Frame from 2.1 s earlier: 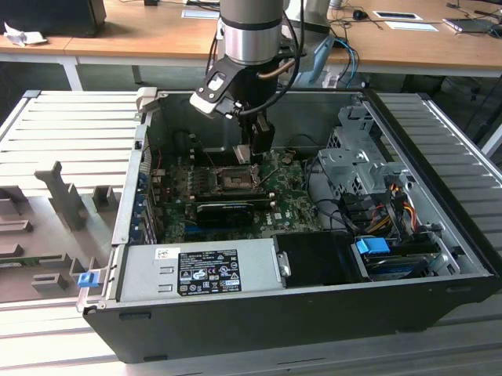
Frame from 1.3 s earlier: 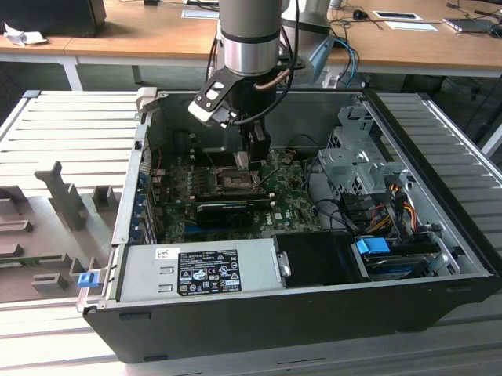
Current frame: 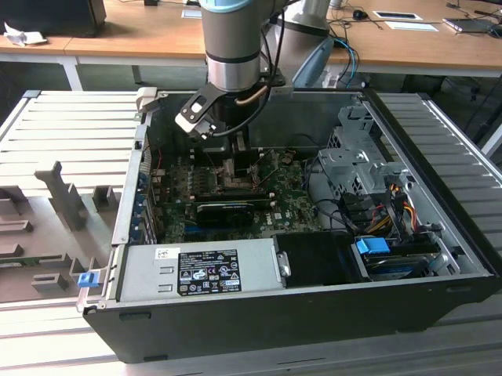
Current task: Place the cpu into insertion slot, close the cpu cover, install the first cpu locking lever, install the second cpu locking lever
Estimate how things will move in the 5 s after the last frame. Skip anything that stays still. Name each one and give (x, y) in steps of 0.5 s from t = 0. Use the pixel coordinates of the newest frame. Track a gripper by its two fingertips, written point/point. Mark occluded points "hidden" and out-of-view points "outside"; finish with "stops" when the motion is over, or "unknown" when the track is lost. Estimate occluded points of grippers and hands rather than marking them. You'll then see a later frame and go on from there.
silver CPU chip: (235, 167) (235, 172) (235, 176) stops
gripper: (243, 182)/(240, 166) (242, 187)/(239, 171) (240, 191)/(238, 175) (241, 194)/(239, 177) (241, 194)/(239, 178) (241, 194)/(238, 175) (241, 194)/(238, 175) (241, 192)/(239, 174) (240, 186)/(240, 181) (240, 182)/(240, 182) (240, 180)/(240, 179)

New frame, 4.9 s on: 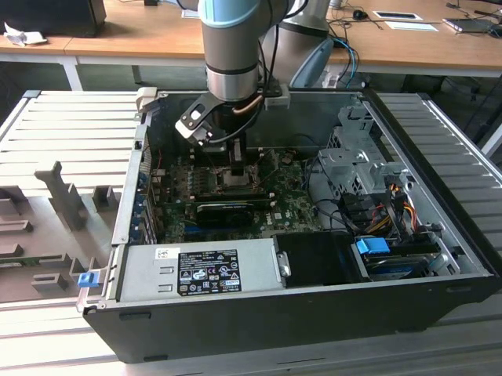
gripper: (240, 180)/(240, 180) (242, 179)/(242, 179) (242, 171)/(242, 171) (242, 168)/(242, 167) (243, 167)/(243, 167) (245, 167)/(245, 167) (246, 165)/(246, 165) (246, 164)/(246, 163) (249, 163)/(249, 163) stops

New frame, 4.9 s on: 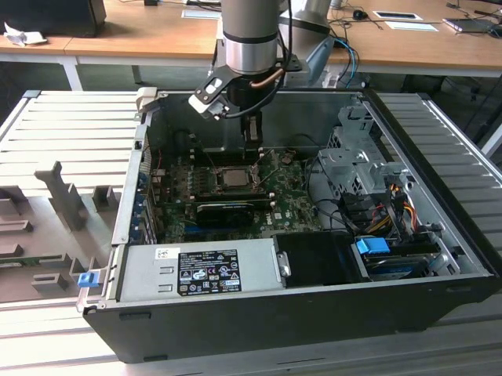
gripper: (253, 163)/(253, 163) (255, 163)/(255, 163) (257, 163)/(257, 162) (257, 162)/(257, 161) (259, 162)/(259, 161) (261, 162)/(261, 161) (263, 161)/(263, 161) (265, 161)/(265, 161) (268, 161)/(268, 161) (271, 161)/(271, 161) (275, 161)/(275, 160)

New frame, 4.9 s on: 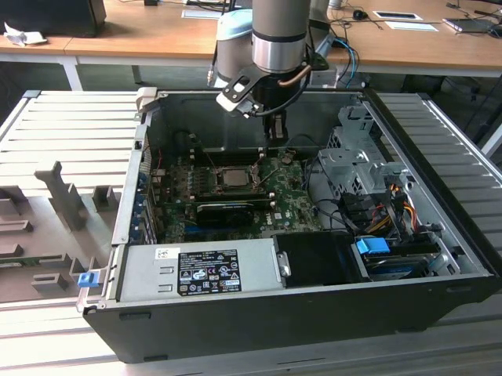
gripper: (274, 161)/(274, 160) (278, 160)/(278, 160) (283, 160)/(283, 160) (286, 161)/(286, 160) (292, 161)/(292, 160) (291, 164)/(291, 163) (289, 165)/(289, 165) (285, 165)/(285, 165) (283, 166)/(282, 165) (277, 166)/(277, 166) (272, 166)/(272, 166)

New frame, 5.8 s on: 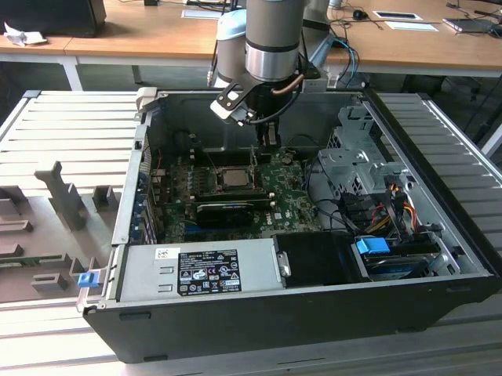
metal CPU socket cover: (253, 163) (241, 173) (236, 177) stops
gripper: (266, 167)/(265, 166) (261, 167)/(261, 167) (258, 168)/(257, 168) (256, 169)/(256, 169) (255, 170)/(255, 169) (251, 170)/(251, 170) (246, 172)/(246, 172) (241, 173)/(241, 172) stops

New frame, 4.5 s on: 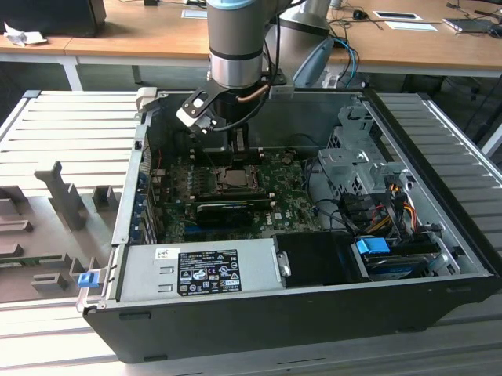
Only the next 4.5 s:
gripper: (240, 173)/(239, 172) (240, 172)/(240, 171) (240, 171)/(240, 171) (240, 170)/(240, 170) (240, 170)/(240, 169) (240, 170)/(240, 169) (240, 169)/(240, 169) (240, 167)/(240, 167) (240, 165)/(240, 165) (240, 161)/(240, 161)

